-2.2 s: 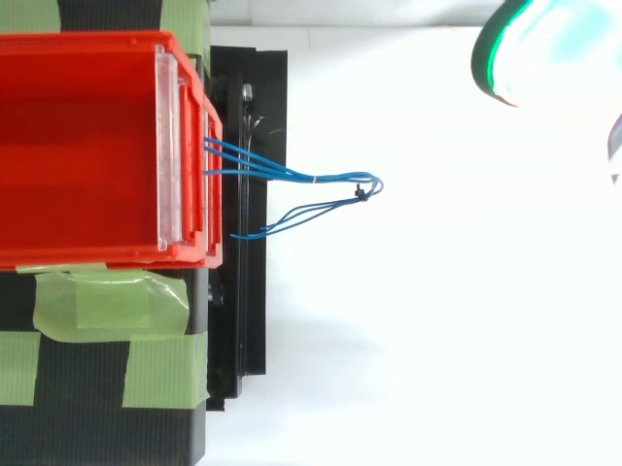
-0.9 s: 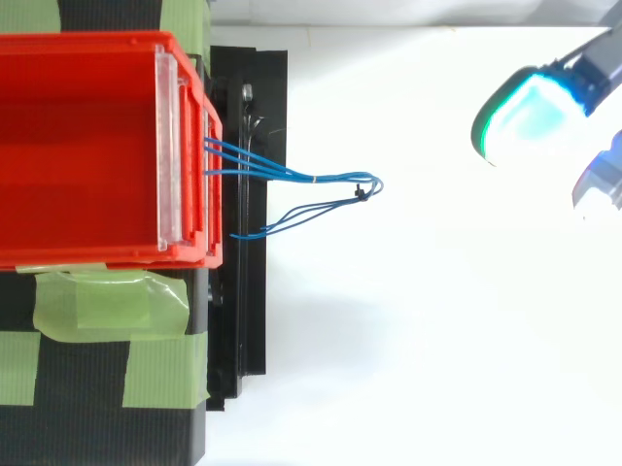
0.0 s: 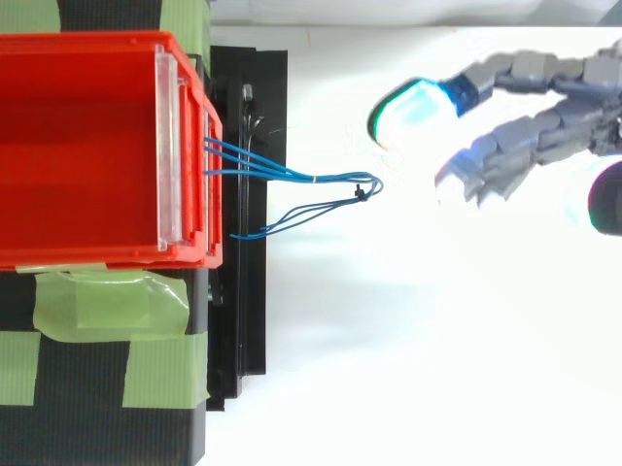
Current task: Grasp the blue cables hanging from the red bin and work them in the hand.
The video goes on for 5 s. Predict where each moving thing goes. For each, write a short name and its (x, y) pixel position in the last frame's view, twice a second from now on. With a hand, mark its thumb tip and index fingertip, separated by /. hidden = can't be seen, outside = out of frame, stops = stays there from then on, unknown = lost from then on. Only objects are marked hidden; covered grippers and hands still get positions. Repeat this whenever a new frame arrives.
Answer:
blue cable bundle: (302, 183) (302, 183) (301, 183) (299, 183) (301, 183) (301, 183) (302, 184) (302, 187) (302, 190) (303, 201) (304, 206)
robot hand: (575, 204)/(385, 146) (461, 186)/(290, 124) (455, 168)/(297, 112) (449, 150)/(305, 99) (476, 109)/(313, 53) (460, 121)/(287, 74) (440, 187)/(283, 121) (419, 228)/(274, 151) (398, 252)/(262, 169) (386, 284)/(262, 200) (384, 298)/(258, 213)

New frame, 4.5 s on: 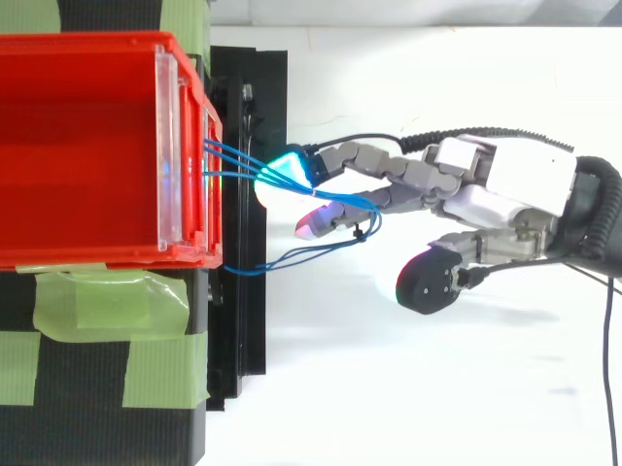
blue cable bundle: (303, 201) (304, 206) (307, 212) (324, 219) (336, 220) (338, 220) (347, 218) (347, 219) (348, 223) (352, 231) (355, 237)
robot hand: (386, 284)/(262, 200) (384, 298)/(258, 213) (383, 309)/(254, 225) (387, 309)/(252, 228) (384, 310)/(257, 237) (383, 317)/(279, 271) (381, 316)/(294, 287) (373, 324)/(292, 293) (365, 336)/(295, 301) (359, 350)/(312, 309) (355, 362)/(325, 317)

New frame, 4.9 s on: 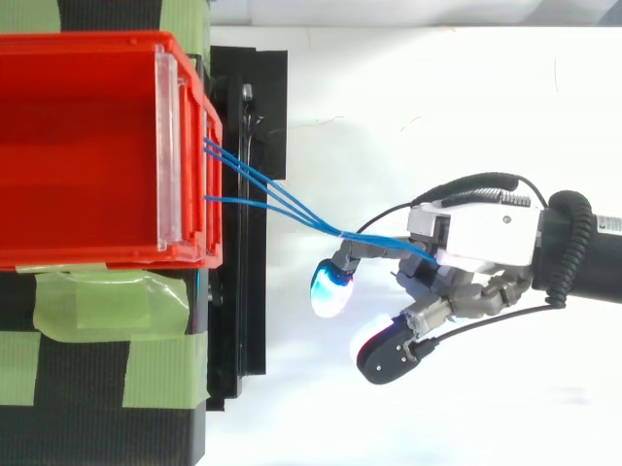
robot hand: (355, 361)/(326, 317) (356, 368)/(323, 318) (357, 374)/(321, 319) (359, 381)/(319, 320) stops

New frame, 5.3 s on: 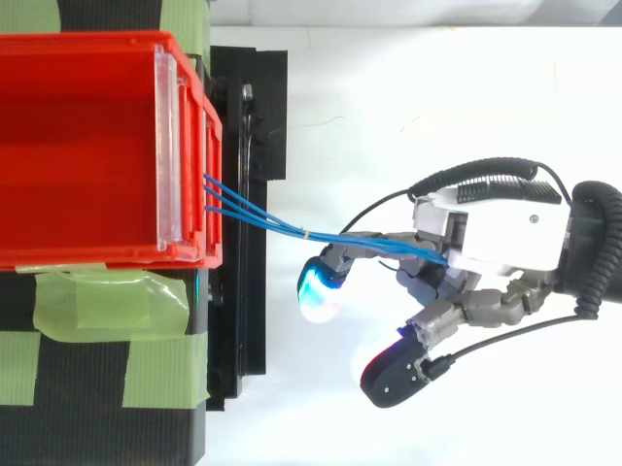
blue cable bundle: (352, 242) (352, 242) (352, 242) (352, 242) (352, 242) (352, 242) (355, 242) (371, 233) (400, 182) (407, 137) (400, 142)
robot hand: (358, 381)/(319, 322) (357, 380)/(319, 322) (356, 379)/(319, 322) (356, 379)/(319, 322) (356, 380)/(318, 326) (360, 383)/(314, 336) (367, 389)/(317, 338) (394, 376)/(332, 324) (426, 251)/(354, 221) (431, 161)/(362, 150) (403, 163)/(353, 160)

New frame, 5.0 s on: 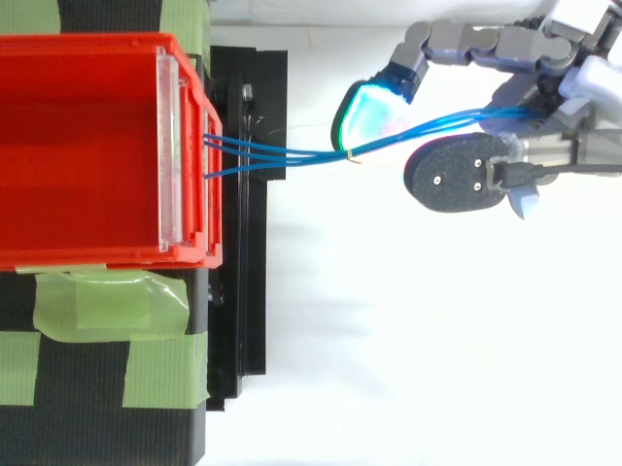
blue cable bundle: (400, 142) (396, 147) (395, 138) (395, 146) (396, 154) (397, 161) (397, 162) (398, 163) (398, 164) (398, 163) (398, 134)
robot hand: (403, 163)/(353, 160) (392, 181)/(342, 172) (373, 155)/(331, 162) (371, 164)/(332, 170) (369, 173)/(333, 178) (368, 182)/(335, 186) (370, 188)/(339, 191) (372, 194)/(344, 197) (372, 200)/(347, 201) (364, 187)/(345, 199) (361, 155)/(340, 158)

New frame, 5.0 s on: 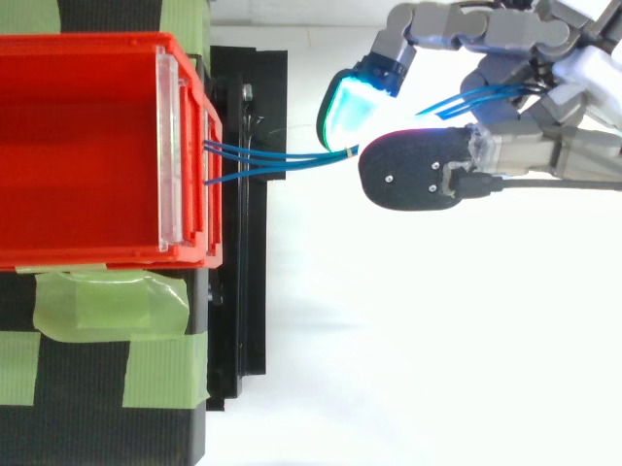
blue cable bundle: (398, 134) (397, 145) (397, 156) (397, 167) (397, 181) (396, 202) (394, 214) (393, 209) stops
robot hand: (361, 155)/(340, 158) (359, 171)/(334, 167) (358, 187)/(327, 176) (357, 203)/(324, 187) (357, 222)/(327, 202) (353, 244)/(334, 226) (351, 254)/(336, 242) (347, 245)/(328, 236) (343, 237)/(320, 231) (341, 241)/(314, 235) (338, 245)/(308, 239)

